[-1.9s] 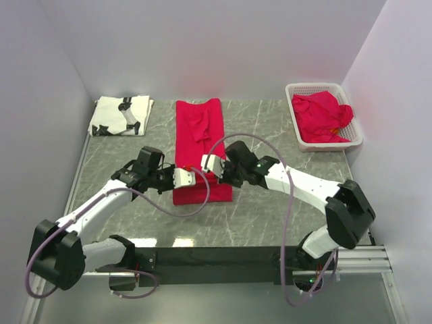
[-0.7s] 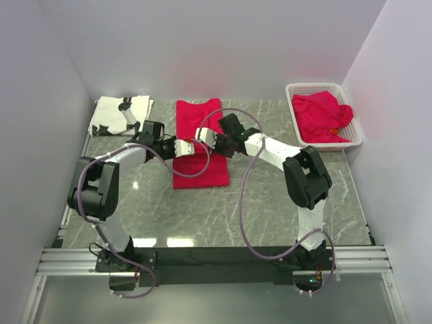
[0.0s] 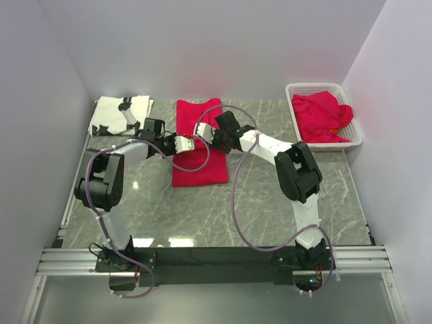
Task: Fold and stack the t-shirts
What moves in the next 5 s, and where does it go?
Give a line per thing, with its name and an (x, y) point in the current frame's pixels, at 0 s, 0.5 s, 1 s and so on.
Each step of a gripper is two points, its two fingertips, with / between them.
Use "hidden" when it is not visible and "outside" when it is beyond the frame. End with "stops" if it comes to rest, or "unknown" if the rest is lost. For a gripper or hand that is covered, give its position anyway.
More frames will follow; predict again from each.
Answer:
red t-shirt: (199, 144) (199, 144) (199, 144) (199, 143) (198, 143) (198, 144) (198, 144) (198, 144) (199, 144) (200, 146) (201, 159)
robot's left gripper: (179, 147)/(179, 150) (163, 135)/(166, 141) (183, 153)/(185, 154) (178, 146)/(180, 145) (178, 167)/(180, 166) (177, 177)/(178, 175) (163, 173)/(165, 181) (175, 185)/(173, 194) (177, 181)/(176, 188) (175, 186)/(175, 186) (174, 197)/(174, 197)
robot's right gripper: (219, 148)/(220, 146) (219, 138)/(223, 131) (213, 144)/(214, 143) (216, 140)/(219, 140) (206, 170)/(208, 170) (214, 181)/(216, 181) (225, 179)/(229, 169) (223, 185)/(223, 174) (222, 187)/(220, 178) (223, 184)/(223, 184) (225, 192)/(225, 192)

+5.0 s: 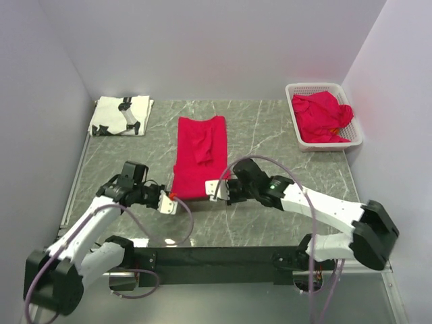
red t-shirt: (201, 159) (205, 187) (206, 184) (204, 174) (207, 185) (208, 208) (204, 214) stops
robot's left gripper: (174, 197)/(174, 197) (170, 218)/(170, 218) (175, 187)/(175, 187) (182, 148)/(182, 148) (188, 155)/(188, 155) (180, 185)/(180, 185) (183, 172)/(184, 178) (202, 180)/(201, 189) (204, 190)/(203, 194) (204, 191)/(204, 191) (208, 185)/(208, 185)
robot's right gripper: (225, 192)/(225, 192) (230, 218)/(230, 218) (233, 191)/(233, 191) (229, 158)/(229, 158) (228, 158)/(228, 158) (230, 195)/(230, 195) (222, 168)/(224, 165) (210, 179)/(213, 178) (204, 185)/(208, 185) (201, 190)/(202, 190) (201, 191)/(201, 191)

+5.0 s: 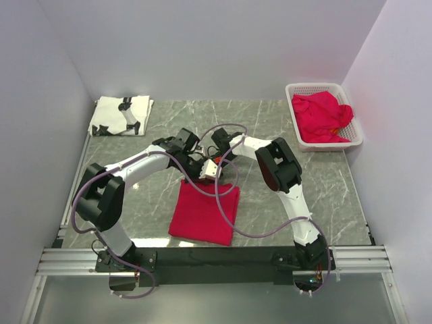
red t-shirt: (205, 213) (206, 209) (205, 208) (205, 208) (208, 198) (214, 182) (214, 181) (214, 181) stops
robot's left gripper: (208, 185)/(208, 185) (211, 178)/(211, 178) (208, 173)/(207, 179) (192, 169)/(194, 172) (193, 179)/(195, 179) (190, 154)/(192, 154) (209, 191)/(210, 191) (198, 190)/(199, 189) (201, 191)/(202, 190) (194, 197)/(195, 196) (192, 165)/(193, 165)
robot's right gripper: (201, 191)/(201, 191) (201, 191)/(201, 191) (206, 176)/(210, 175) (223, 177)/(226, 176) (224, 184)/(227, 185) (225, 161)/(229, 161) (215, 196)/(219, 197) (219, 196)/(222, 197) (215, 193)/(217, 193) (223, 203)/(225, 204) (217, 156)/(219, 156)

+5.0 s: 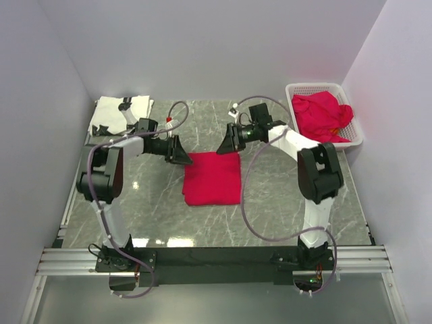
red t-shirt: (213, 178) (213, 177) (214, 176) (214, 176) (214, 176) (215, 174) (215, 173) (212, 171) (204, 164) (196, 158) (177, 137)
robot's left gripper: (192, 164)/(193, 163) (190, 158)/(192, 157) (128, 117)/(143, 119) (101, 133)/(116, 124) (118, 150)/(133, 143) (150, 174)/(160, 164) (178, 179)/(187, 166) (192, 174)/(200, 160) (195, 168)/(201, 157) (189, 153)/(190, 152) (167, 123)/(168, 122)
robot's right gripper: (216, 154)/(218, 154) (227, 154)/(229, 156) (201, 156)/(211, 150) (186, 206)/(190, 196) (192, 202)/(192, 202) (196, 184)/(196, 184) (195, 185)/(195, 185) (192, 183)/(192, 183) (188, 176)/(188, 176) (191, 174)/(201, 166) (214, 157)/(225, 150)

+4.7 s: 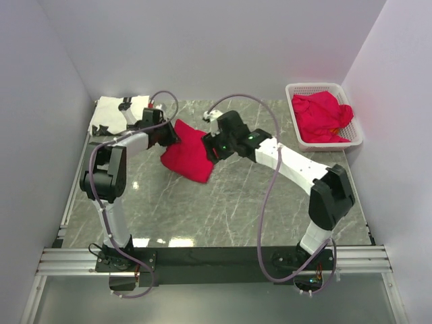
red t-shirt: (190, 153) (167, 123) (150, 108) (143, 102) (138, 100) (135, 100) (132, 103) (129, 107) (127, 109) stops
robot's left gripper: (179, 141)/(180, 140) (156, 109)/(157, 109) (145, 92)/(146, 92) (136, 89)/(138, 89) (136, 86)/(137, 86) (127, 86)/(128, 86) (123, 93)/(124, 93) (116, 96)/(118, 96) (113, 99)/(115, 100) (112, 104)/(113, 104) (95, 99)/(106, 101)
robot's right gripper: (207, 159)/(218, 151) (214, 158)/(225, 151) (215, 159)/(225, 152) (214, 161)/(225, 155) (214, 163)/(224, 156) (214, 164)/(224, 157) (213, 165)/(222, 159) (213, 167)/(222, 160) (212, 167)/(221, 161) (211, 169)/(221, 163) (211, 171)/(220, 164)

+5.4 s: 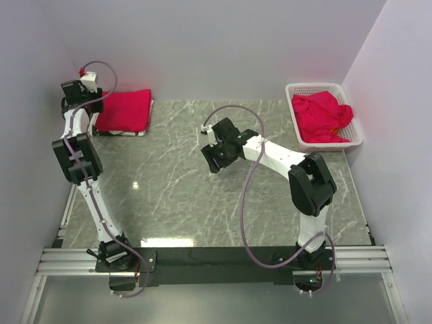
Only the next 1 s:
robot's left gripper: (94, 103)/(104, 105) (94, 113)/(103, 114) (82, 122)/(95, 121)
robot's right gripper: (211, 172)/(221, 165) (218, 172)/(228, 165) (228, 168)/(241, 160)

